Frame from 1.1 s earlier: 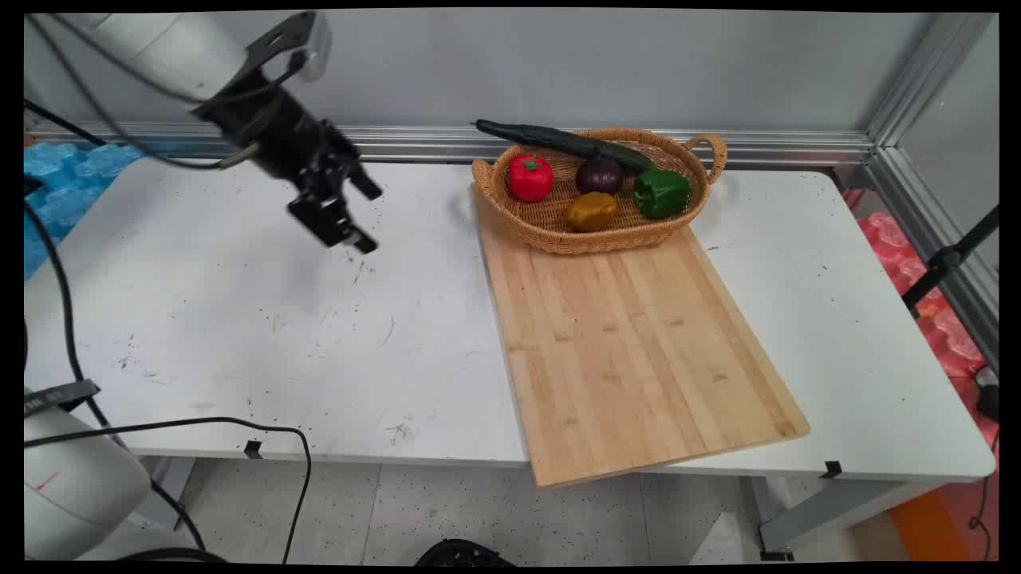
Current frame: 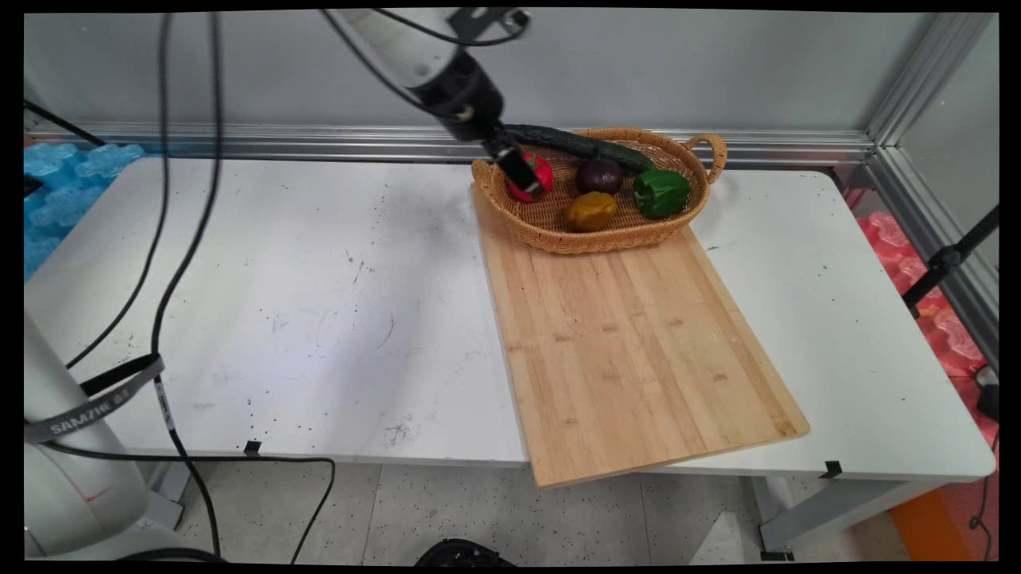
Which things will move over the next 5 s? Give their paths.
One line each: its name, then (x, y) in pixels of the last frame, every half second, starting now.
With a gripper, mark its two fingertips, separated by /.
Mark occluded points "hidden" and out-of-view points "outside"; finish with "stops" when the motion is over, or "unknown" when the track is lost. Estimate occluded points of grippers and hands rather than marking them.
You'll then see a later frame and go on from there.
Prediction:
yellow-brown potato: (592, 212) (592, 212) (592, 212) (588, 198) (585, 185) (584, 173) (595, 184) (617, 226) (655, 277) (706, 326) (736, 361)
robot gripper: (538, 195)/(541, 156) (582, 198)/(580, 165) (603, 215)/(600, 182) (599, 205)/(596, 176) (596, 195)/(591, 170) (596, 188)/(590, 164) (608, 205)/(600, 175) (627, 248)/(620, 214) (664, 300)/(656, 266) (715, 351)/(706, 316) (740, 385)/(733, 348)

